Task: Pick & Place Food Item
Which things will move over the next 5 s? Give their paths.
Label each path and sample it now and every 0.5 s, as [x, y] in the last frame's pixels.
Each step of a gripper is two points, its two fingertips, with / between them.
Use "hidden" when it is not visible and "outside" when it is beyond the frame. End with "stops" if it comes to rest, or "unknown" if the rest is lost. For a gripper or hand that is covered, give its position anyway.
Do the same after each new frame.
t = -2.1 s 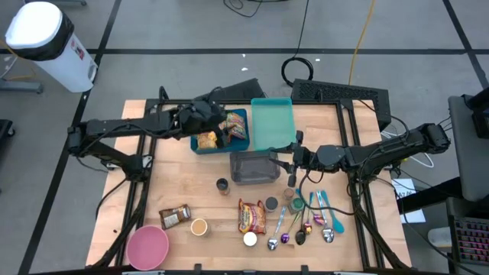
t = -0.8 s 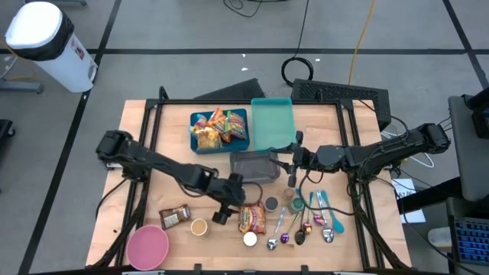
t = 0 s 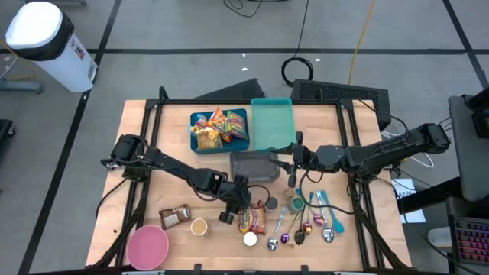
red and yellow snack bag: [252, 217] [252, 217] [250, 211] [242, 187] [238, 148] [236, 129] [234, 129] [234, 131] stops
robot's left gripper: [247, 202]/[244, 208] [247, 202]/[245, 206] [244, 202]/[244, 202] [238, 186]/[238, 186] [232, 131]/[232, 131] [230, 120]/[230, 120] [224, 124]/[224, 124] [226, 134]/[226, 134] [231, 143]/[231, 144] [223, 136]/[228, 147] [186, 176]/[188, 190]

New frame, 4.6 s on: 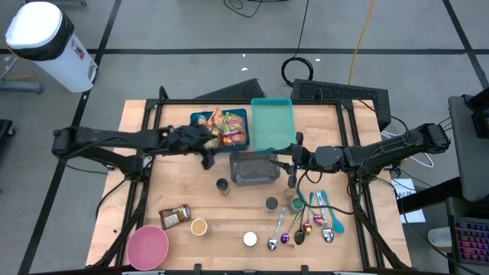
brown food packet: [175, 216] [175, 216] [175, 216] [175, 212] [184, 194] [208, 164] [234, 141] [240, 142] [241, 142] [242, 151] [251, 145]
robot's left gripper: [217, 137]/[223, 149] [185, 184]/[186, 197] [179, 202]/[181, 216] [180, 200]/[182, 212] [188, 191]/[188, 192] [213, 147]/[213, 148] [238, 133]/[238, 134] [243, 132]/[244, 132] [244, 132]/[244, 133] [241, 126]/[242, 130] [234, 113]/[237, 125]
robot's right gripper: [270, 159]/[272, 152] [270, 159]/[272, 152] [270, 159]/[271, 152] [270, 159]/[271, 152] [269, 158]/[271, 150] [269, 157]/[270, 150] [257, 158]/[260, 147] [243, 157]/[245, 151] [243, 154]/[244, 152] [248, 154]/[248, 154] [261, 143]/[261, 143]

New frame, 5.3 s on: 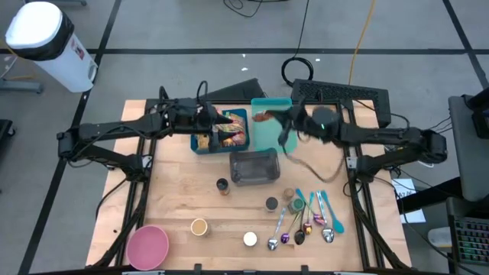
brown food packet: [263, 116] [262, 110] [261, 106] stops
robot's right gripper: [270, 110]/[270, 110] [268, 100]/[268, 100] [262, 99]/[262, 99] [265, 98]/[271, 92] [282, 142]/[285, 132] [287, 183]/[290, 172] [287, 195]/[291, 185] [286, 197]/[289, 186] [288, 193]/[289, 182] [296, 211]/[295, 198] [298, 210]/[297, 198]

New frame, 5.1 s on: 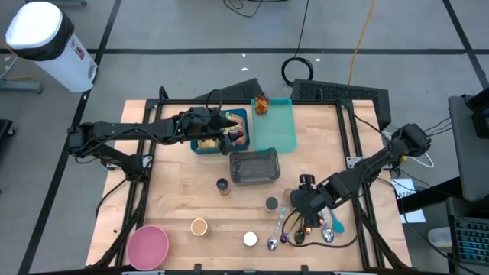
green-lidded spice jar: hidden [285, 183] [276, 123] [275, 115] [275, 106] stops
robot's left gripper: [237, 123]/[243, 134] [237, 122]/[242, 133] [213, 113]/[218, 127] [198, 109]/[204, 122] [195, 107]/[201, 120] [195, 107]/[201, 120] [195, 108]/[201, 120] [195, 108]/[201, 120] [192, 111]/[197, 123] [181, 125]/[186, 138] [185, 136]/[188, 148]
robot's right gripper: [298, 209]/[297, 199] [288, 185]/[289, 175] [279, 118]/[283, 112] [278, 104]/[283, 98] [274, 105]/[278, 99] [275, 107]/[283, 94] [290, 153]/[293, 136] [290, 193]/[289, 176] [291, 198]/[289, 181] [298, 195]/[296, 178] [306, 190]/[304, 173]

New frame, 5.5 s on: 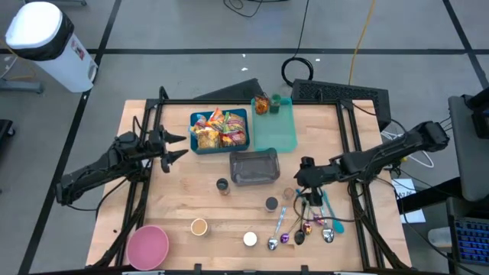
small clear spice jar: [288, 194] [288, 194] [288, 188] [287, 160] hidden [264, 126] stops
robot's right gripper: [297, 195]/[294, 178] [290, 201]/[287, 187] [288, 196]/[286, 187] [286, 178]/[286, 169] [282, 121]/[286, 114] [268, 117]/[271, 112] [262, 125]/[265, 118] [259, 130]/[262, 120] [269, 168]/[267, 155] [275, 206]/[269, 189] [273, 211]/[267, 193]

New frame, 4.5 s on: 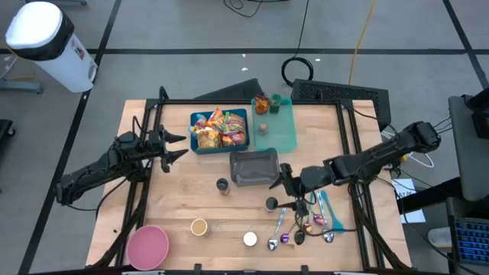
purple shaker with dark lid: [271, 204] [271, 204] [271, 203] [274, 181] [277, 156] [280, 137] [283, 117] [284, 109] stops
robot's right gripper: [275, 206]/[269, 189] [273, 211]/[267, 193] [272, 208]/[268, 196] [274, 189]/[272, 178] [281, 134]/[285, 125] [283, 106]/[289, 101] [281, 106]/[288, 100] [280, 106]/[290, 96] [293, 147]/[298, 135] [298, 167]/[298, 151] [300, 165]/[299, 149]

